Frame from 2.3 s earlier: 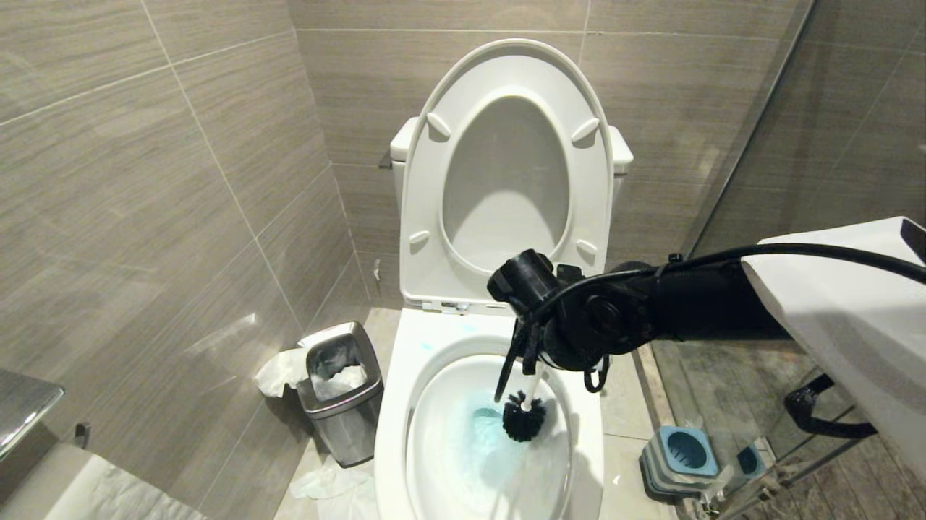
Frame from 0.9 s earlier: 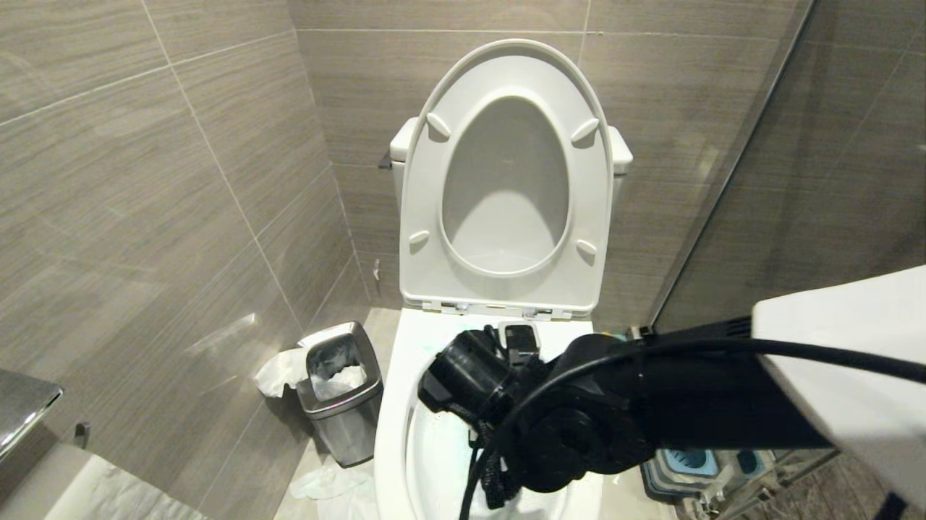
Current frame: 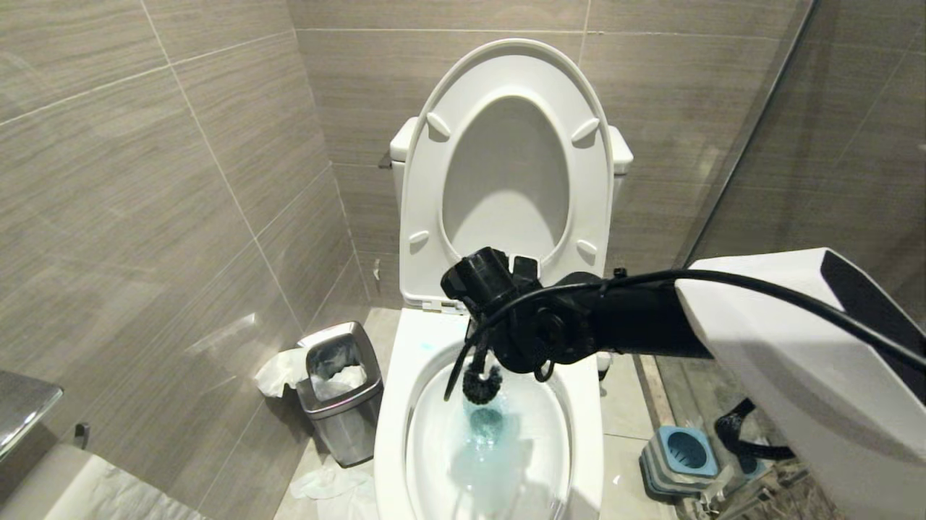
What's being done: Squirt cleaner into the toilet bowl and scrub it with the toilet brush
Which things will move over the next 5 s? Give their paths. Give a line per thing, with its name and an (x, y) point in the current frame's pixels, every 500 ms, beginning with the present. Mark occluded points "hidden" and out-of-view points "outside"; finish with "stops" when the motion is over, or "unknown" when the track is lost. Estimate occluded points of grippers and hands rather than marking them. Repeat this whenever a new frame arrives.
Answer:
white toilet brush with black bristles: (489, 354) (456, 428) (538, 488) (574, 414) (602, 344) (701, 286) (764, 289) (776, 318) (773, 356) (766, 384) (747, 389)
robot's right gripper: (506, 329) (463, 397) (545, 426) (563, 370) (606, 325) (716, 272) (805, 274) (804, 296) (812, 333) (800, 363) (779, 365)

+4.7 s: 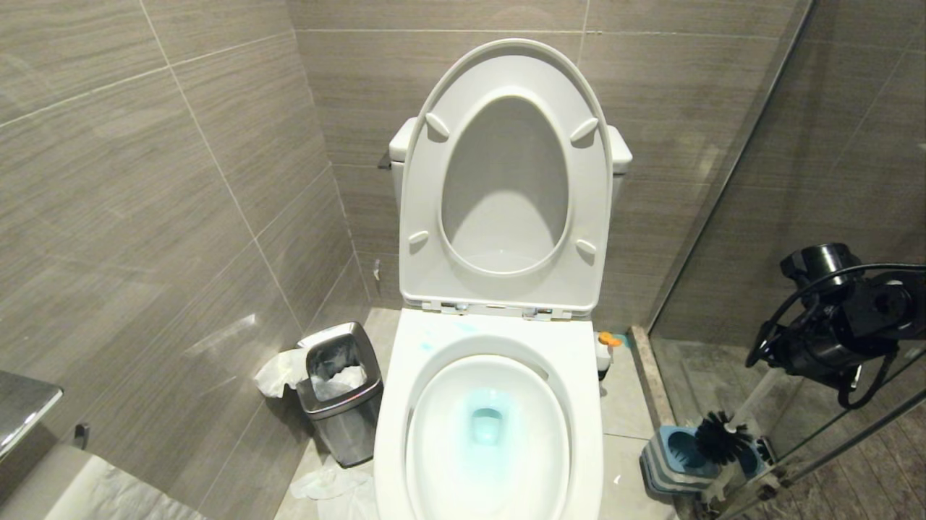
white toilet brush with black bristles: (758, 389) (736, 390) (730, 395) (726, 400) (718, 404) (715, 410) (714, 414) (714, 418) stops
robot's right gripper: (788, 361) (767, 364) (754, 370) (745, 373) (737, 377) (732, 386) (727, 397) (727, 400) (734, 405) (748, 387) (756, 324)

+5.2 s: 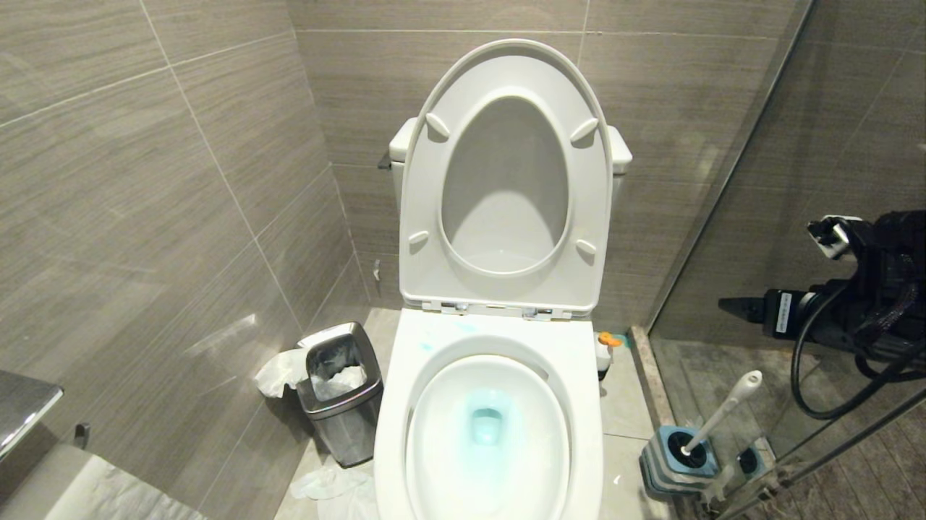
robot's right gripper: (772, 306) (847, 275) outside outside stops

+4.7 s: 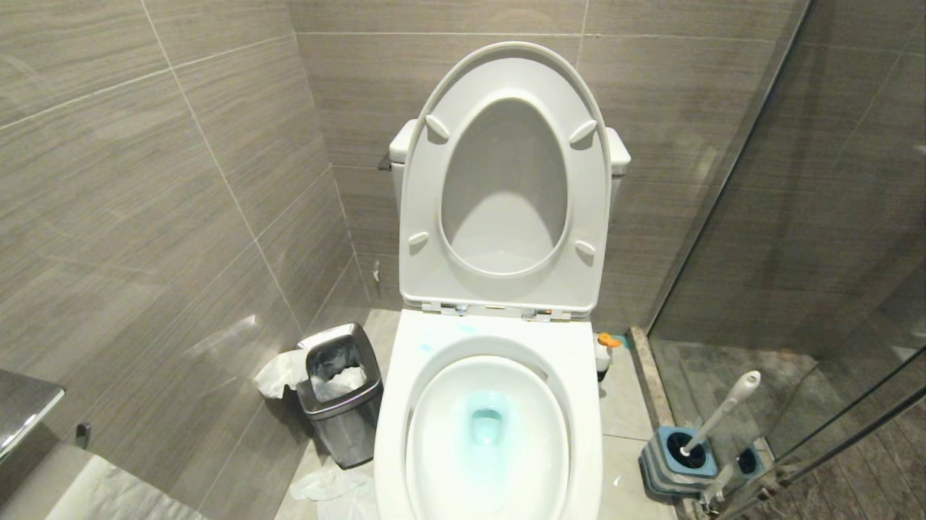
white toilet brush with black bristles: (715, 422) (715, 422) (715, 422) (715, 422) (715, 422) (715, 422) (715, 422) (729, 407) (742, 393) (749, 389) (755, 385)
chrome flush lever: (385, 163) (385, 163) (385, 163) (385, 163) (385, 163) (385, 163) (385, 163) (370, 126) (356, 88) (349, 70) (343, 51)
robot's left gripper: outside outside outside (89, 112) (199, 88) (306, 79) (329, 95) (313, 65) (296, 34) (312, 31) (330, 30)

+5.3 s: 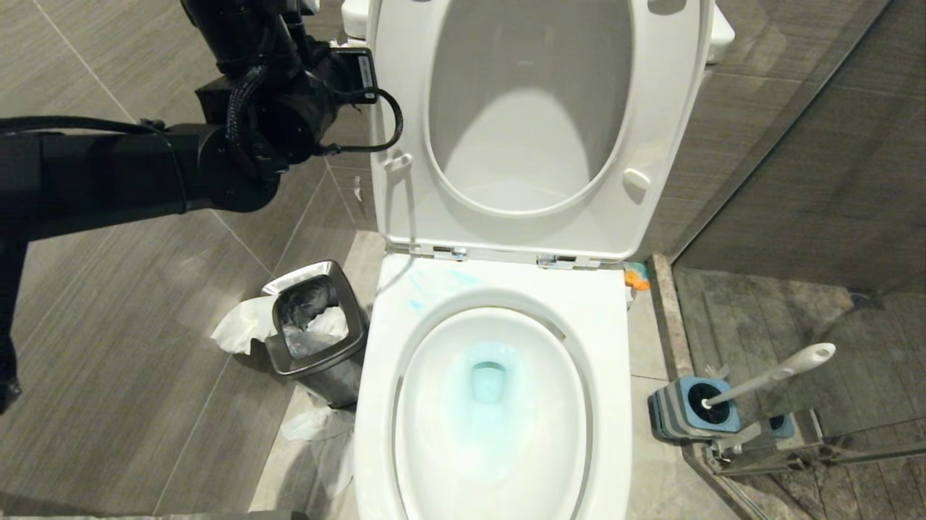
chrome flush lever: (339, 39) (343, 49) (347, 58) (344, 51) (339, 40) stops
robot's left gripper: (339, 51) (359, 96) (368, 115) (357, 98) (297, 50) (265, 28) (253, 2) outside (304, 18) (301, 14) (311, 21)

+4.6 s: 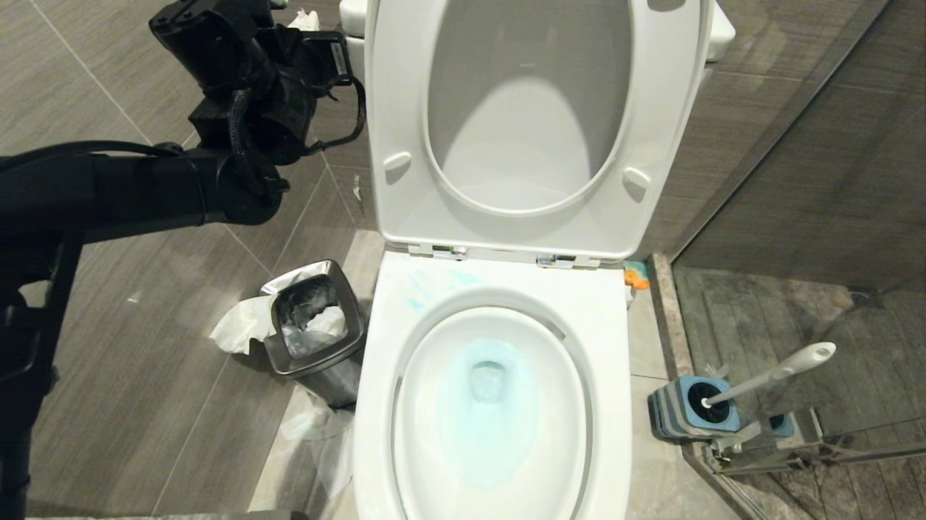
chrome flush lever: (339, 38) (339, 38) (339, 38) (342, 43) (344, 47) (345, 50) (347, 55) stops
robot's left gripper: (302, 15) (313, 21) (324, 24) (341, 46) (357, 67) (357, 75) (360, 83) (371, 95) (374, 95) (370, 87) (367, 70)

